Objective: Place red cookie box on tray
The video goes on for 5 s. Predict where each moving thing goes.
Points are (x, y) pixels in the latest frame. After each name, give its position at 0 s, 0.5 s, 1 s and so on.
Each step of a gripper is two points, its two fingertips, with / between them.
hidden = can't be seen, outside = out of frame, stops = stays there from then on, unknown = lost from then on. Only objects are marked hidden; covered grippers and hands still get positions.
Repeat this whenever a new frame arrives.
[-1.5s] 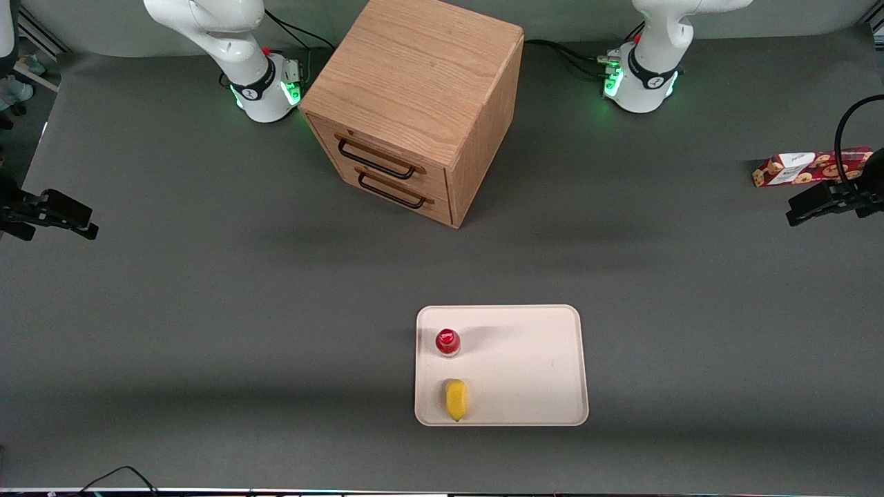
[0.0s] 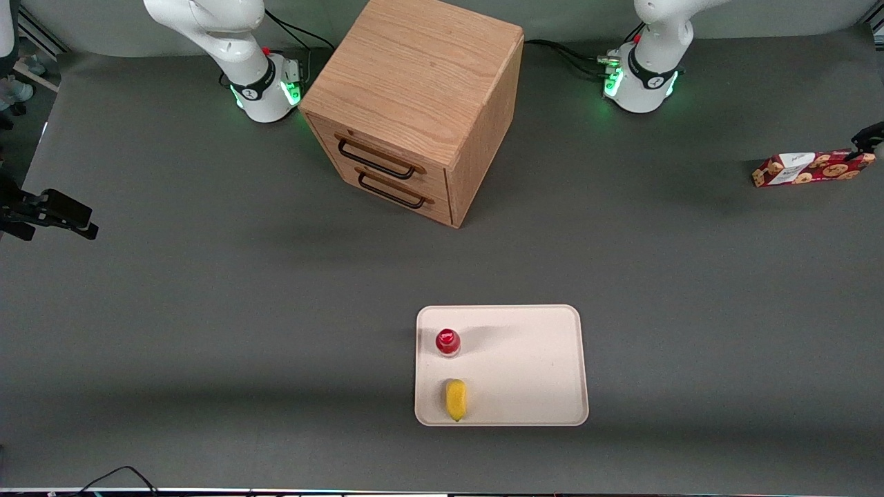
red cookie box: (812, 167) (812, 167) (812, 167) (815, 168) (818, 170) (822, 173) (847, 201) (803, 247) (683, 287) (601, 331) (576, 348)
gripper: (848, 160)/outside (848, 133)/(876, 164) (823, 143)/(844, 173) (813, 151)/(830, 181) (812, 160)/(820, 174) (823, 169)/(824, 171) (862, 194)/(863, 195) (823, 233)/(826, 234) (683, 280)/(686, 281) (595, 325)/(597, 325) (570, 343)/(572, 343)

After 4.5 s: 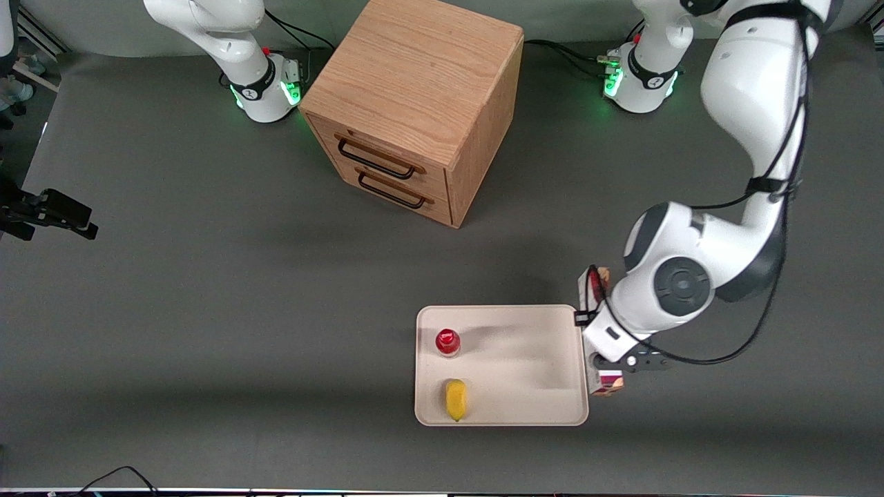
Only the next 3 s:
red cookie box: (601, 331) (576, 348) (570, 349) stops
gripper: (595, 325)/(597, 325) (570, 343)/(572, 343) (562, 346)/(570, 345) (548, 348)/(587, 344) (592, 333)/(639, 328) (705, 274)/(763, 271) (778, 186)/(840, 177)

